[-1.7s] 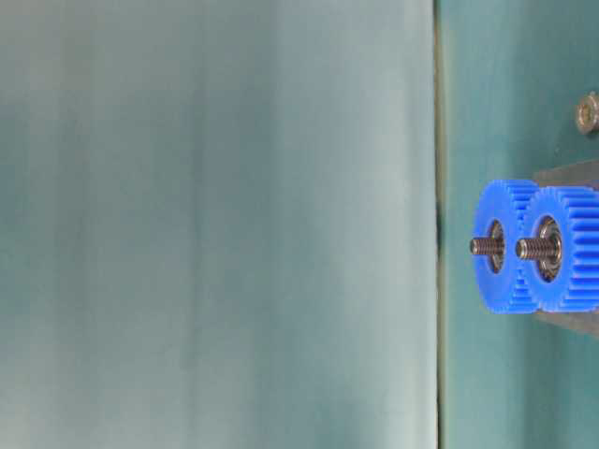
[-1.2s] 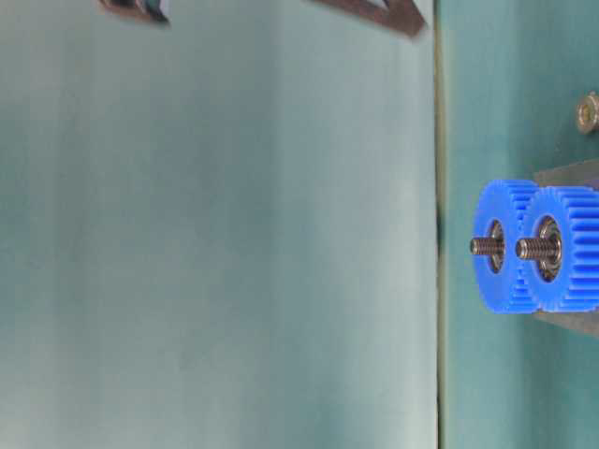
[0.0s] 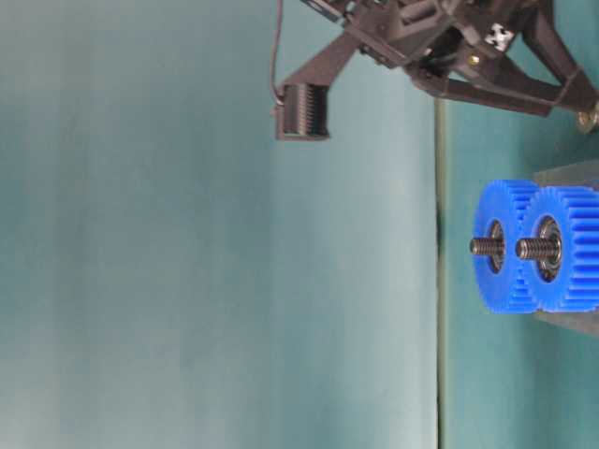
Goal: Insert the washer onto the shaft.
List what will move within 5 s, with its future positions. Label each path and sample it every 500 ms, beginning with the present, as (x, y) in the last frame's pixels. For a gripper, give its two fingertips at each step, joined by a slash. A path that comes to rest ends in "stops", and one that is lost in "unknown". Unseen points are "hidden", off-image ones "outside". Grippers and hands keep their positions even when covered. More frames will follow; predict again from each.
metal washer: (589, 113) (589, 113) (590, 113) (502, 151) (433, 234) (467, 247) (474, 248) (479, 249) (488, 247) stops
robot's right gripper: (597, 112)/(546, 117) outside/(569, 116) outside/(588, 116) (515, 134)/(496, 137) (433, 239)/(418, 236) (471, 249)/(453, 246) (483, 250)/(464, 247) (484, 251)/(466, 248) (490, 258)/(444, 245) (483, 136)/(438, 150) outside/(597, 92)

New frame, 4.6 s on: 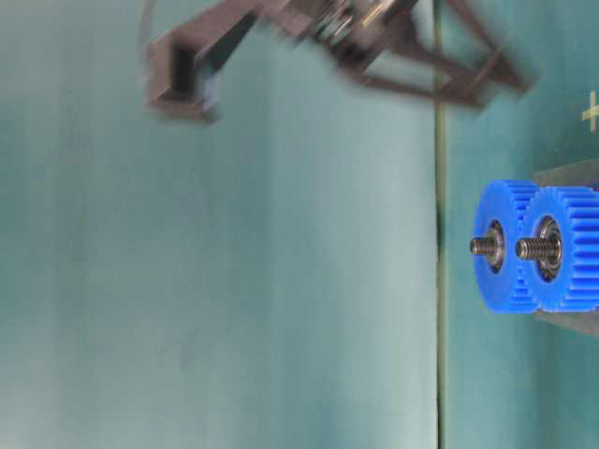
metal washer: hidden hidden hidden hidden hidden (483, 215) (495, 240) (508, 248) (520, 246) (530, 247) (541, 248)
robot's right gripper: (533, 93)/(480, 115) outside outside outside outside (500, 188)/(481, 192) (508, 244)/(488, 244) (521, 252)/(499, 252) (531, 244)/(509, 244) (536, 258)/(513, 258) (537, 255)/(514, 254)

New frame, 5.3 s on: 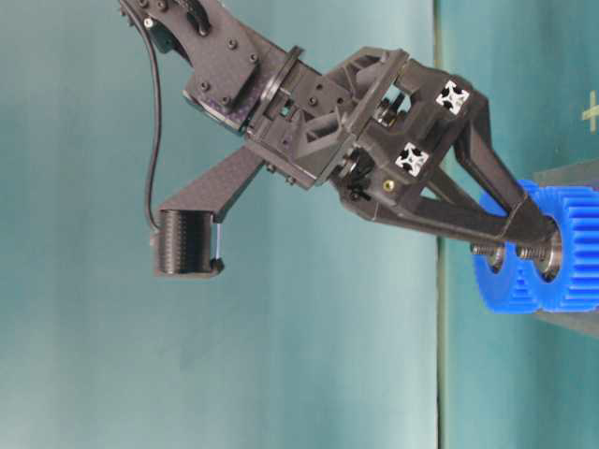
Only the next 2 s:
robot's right gripper: (555, 252)/(495, 249) (537, 240)/(485, 240) (471, 212)/(433, 214) (448, 133)/(415, 146) (417, 73)/(391, 92)

